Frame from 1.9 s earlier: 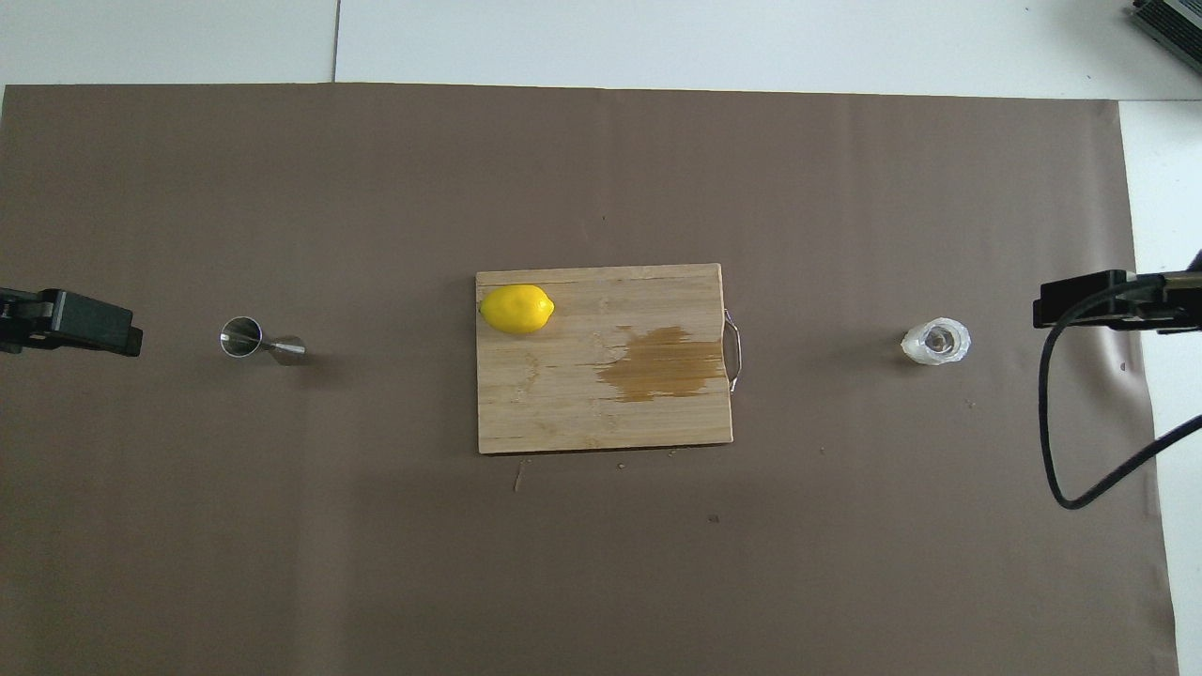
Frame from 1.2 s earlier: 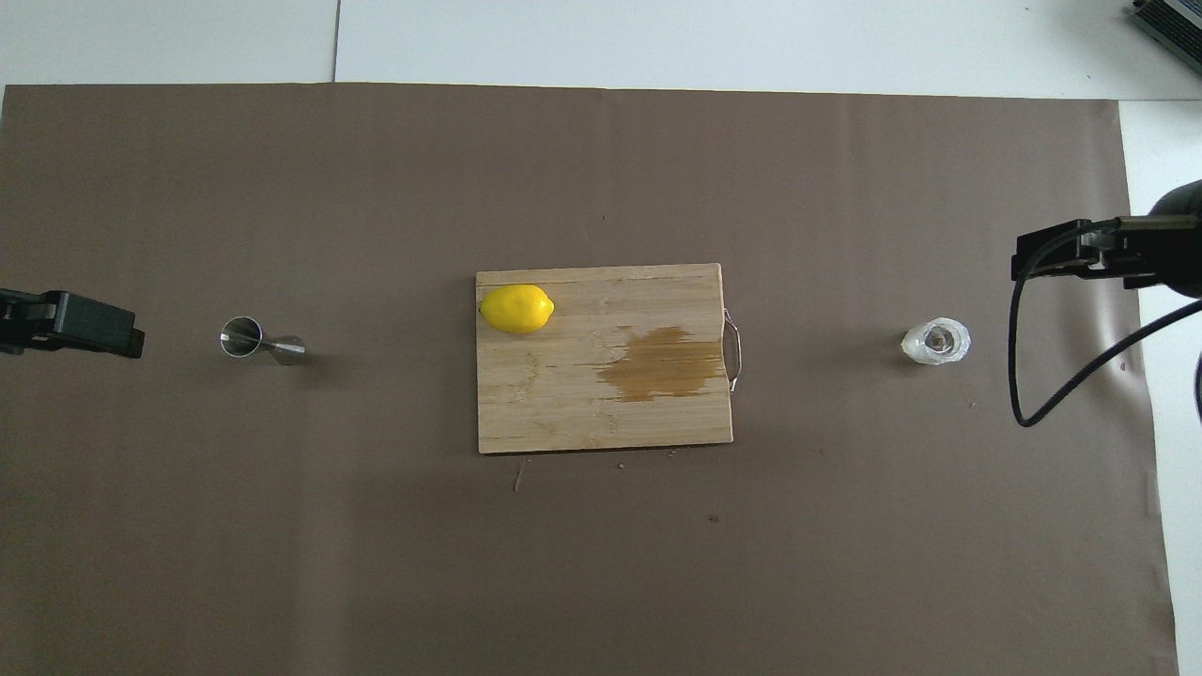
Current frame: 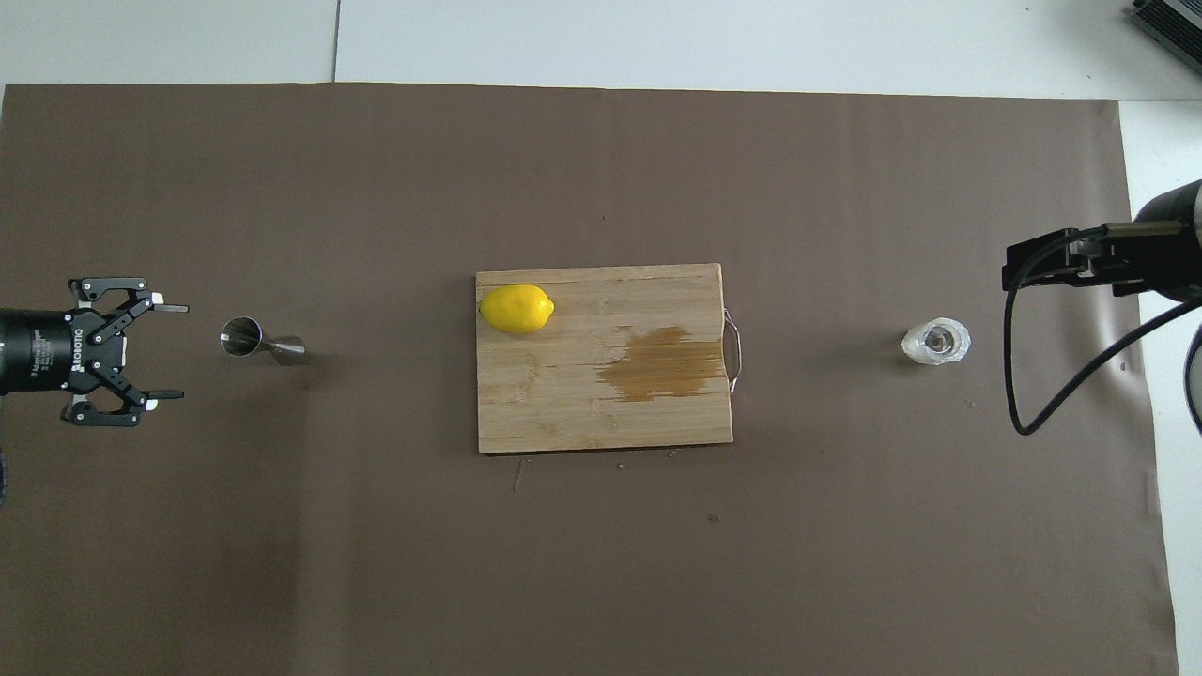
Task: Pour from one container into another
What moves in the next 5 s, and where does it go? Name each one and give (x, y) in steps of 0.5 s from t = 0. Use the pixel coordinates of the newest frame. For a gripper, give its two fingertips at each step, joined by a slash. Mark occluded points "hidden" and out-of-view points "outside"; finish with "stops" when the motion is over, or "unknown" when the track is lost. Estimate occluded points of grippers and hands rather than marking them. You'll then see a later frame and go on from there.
robot's left gripper: (177, 309)/(176, 387) (177, 322)/(207, 392) (194, 316)/(231, 379) (202, 309)/(244, 369) (214, 305)/(257, 364) (217, 308)/(261, 366) (220, 308)/(264, 365) (226, 308)/(270, 365) (224, 307)/(268, 364) (228, 309)/(268, 360) (234, 312)/(268, 354)

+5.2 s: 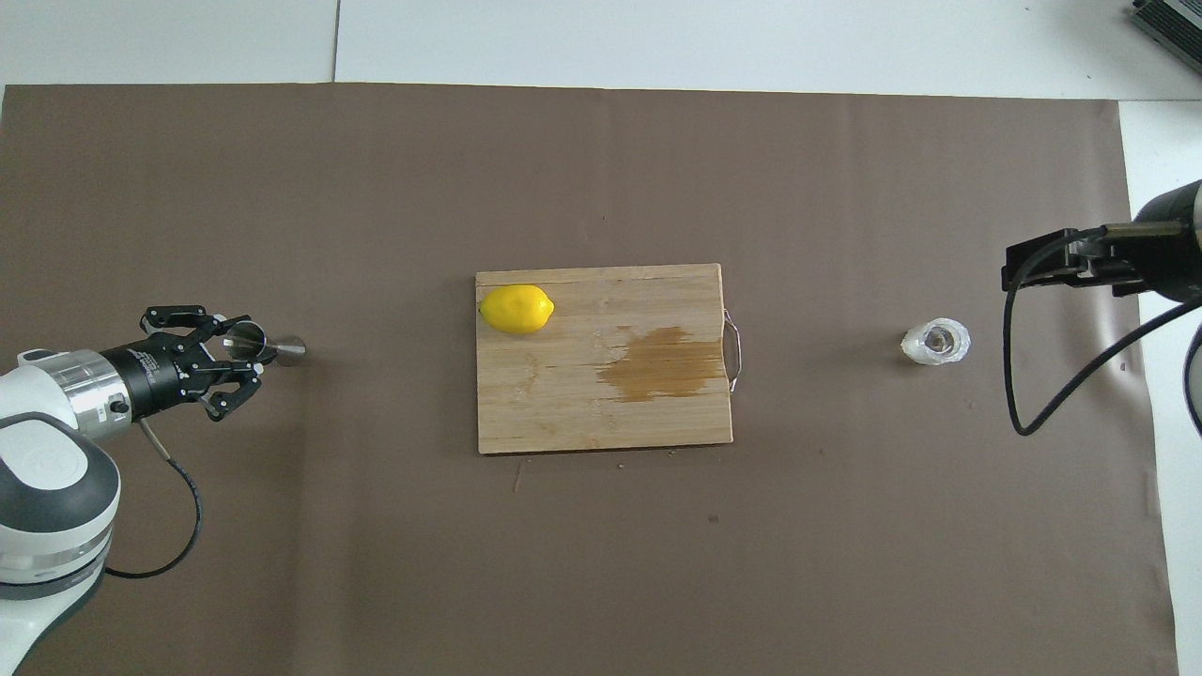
steel jigger: (263, 344) (263, 344) (306, 328) (421, 331) (535, 309) (643, 318) (695, 343) (706, 354) stops
robot's left gripper: (242, 317)/(266, 347) (248, 319)/(269, 346) (289, 299)/(310, 327) (458, 308)/(475, 340) (543, 277)/(562, 312) (654, 296)/(673, 330) (700, 323)/(715, 355) (705, 329)/(718, 360) (699, 330)/(714, 363) (696, 311)/(724, 378) (687, 291)/(708, 371)

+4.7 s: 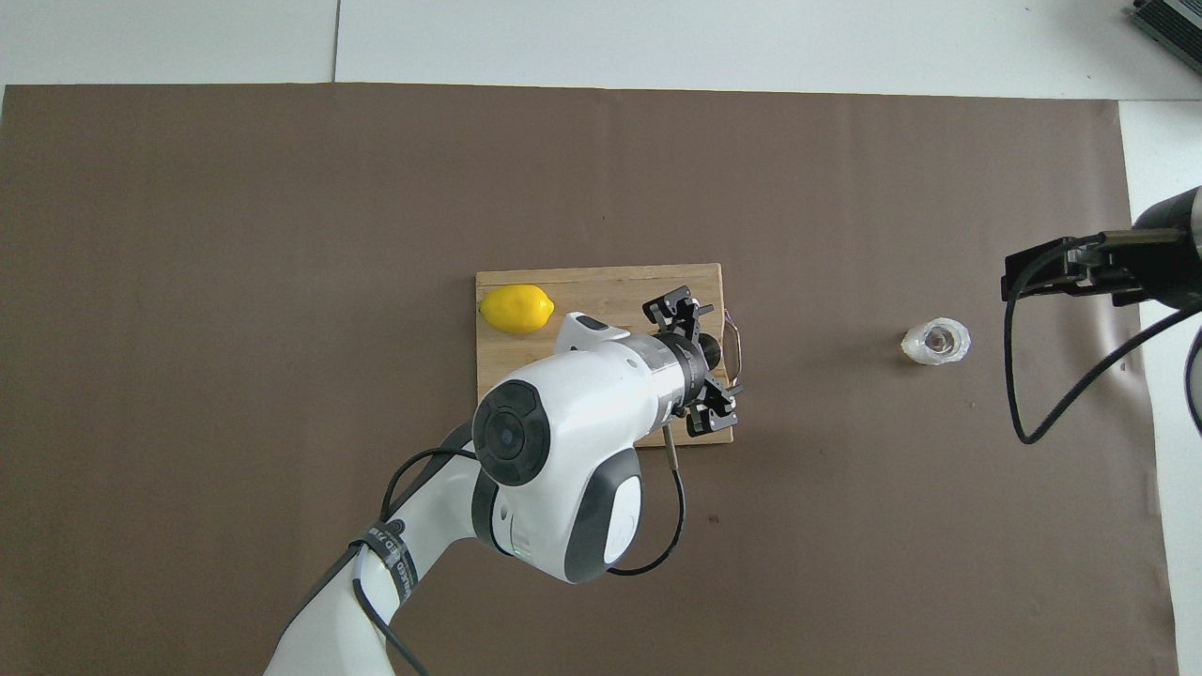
robot's left gripper: (707, 307)/(734, 380) (647, 277)/(652, 360) (540, 240)/(516, 317) (420, 228)/(376, 291) (303, 248)/(244, 295) (237, 274)/(156, 288) (182, 293)/(86, 292) (155, 316)/(48, 315) (152, 326)/(42, 325) (164, 336)/(56, 336) (162, 341)/(53, 341)
robot's right gripper: (1115, 292)/(1011, 287) (1128, 294)/(1030, 314) (1132, 316)/(1066, 367) (1077, 333)/(1051, 407) (1011, 336)/(1009, 406) (967, 334)/(973, 401) (959, 326)/(965, 391) (957, 313)/(961, 378) (928, 312)/(931, 376) (918, 323)/(919, 372) (906, 316)/(907, 351)

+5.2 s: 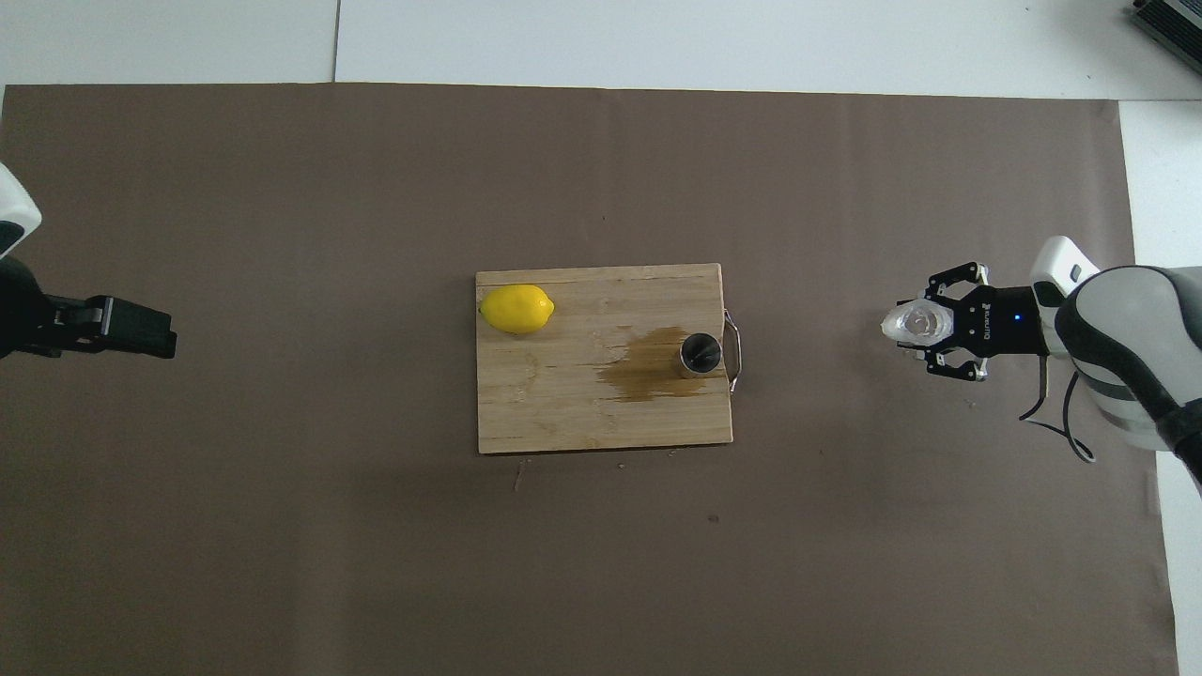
clear shot glass: (917, 323) (866, 297) (838, 287) (756, 300) (744, 311) (738, 323) hidden (753, 329) stops
robot's right gripper: (889, 301)/(888, 337) (825, 276)/(818, 313) (782, 278)/(775, 317) (768, 284)/(766, 324) (752, 289)/(754, 329) (750, 299)/(759, 337) (758, 311)/(770, 349) (748, 314)/(762, 352) stops

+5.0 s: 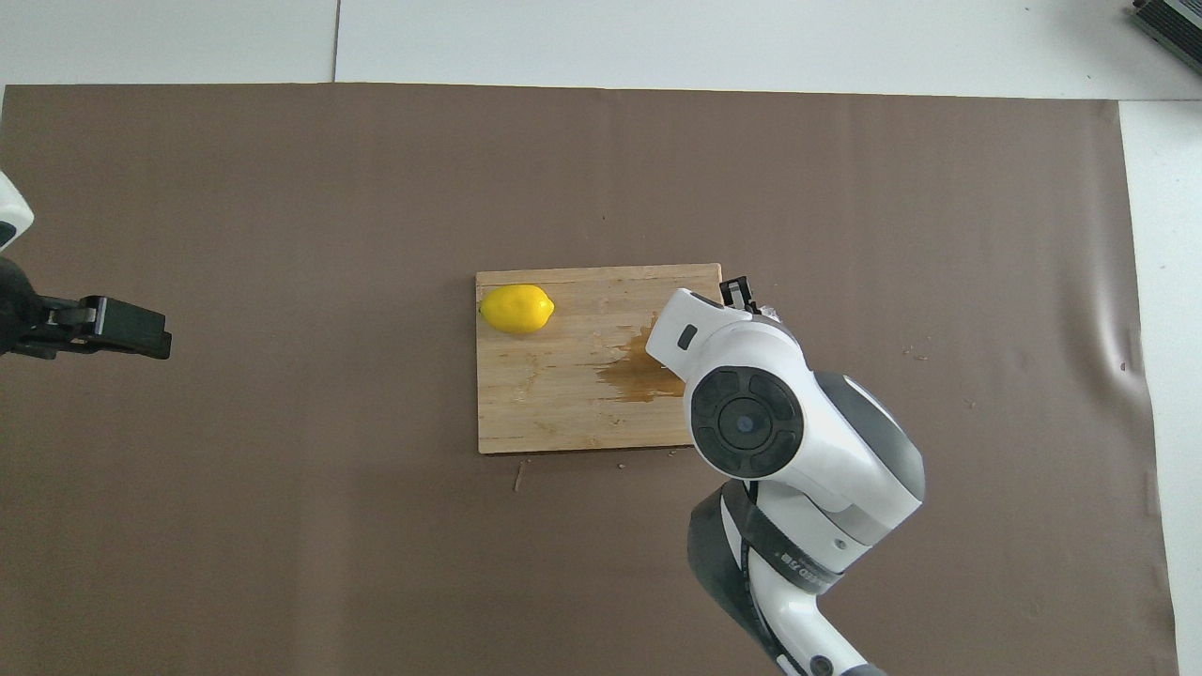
clear shot glass: (751, 327) hidden (766, 327) (789, 318) (830, 307) (852, 303) (917, 315) (920, 337) (896, 353) stops
robot's right gripper: (747, 309)/(758, 348) (759, 305)/(764, 344) (775, 300)/(776, 340) (800, 295)/(801, 335) (836, 287)/(837, 327) (858, 285)/(860, 325) (913, 293)/(916, 331) (910, 323)/(913, 359) (880, 336)/(881, 370) (879, 314)/(879, 375) (925, 280)/(918, 353)

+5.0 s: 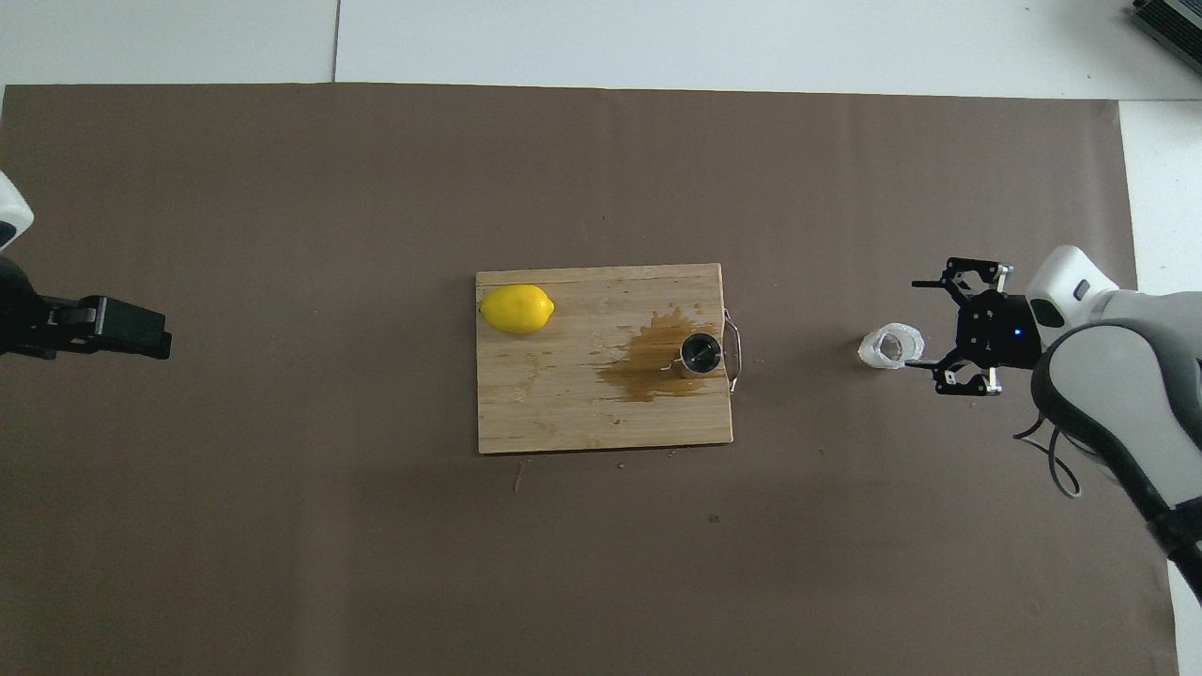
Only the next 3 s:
robot's right gripper: (916, 286)/(910, 358) (1015, 202)/(986, 287) (1050, 190)/(994, 267) (1083, 221)/(996, 250) (1121, 238)/(1025, 237) (1123, 253)/(1024, 243) (1146, 272)/(1040, 266)

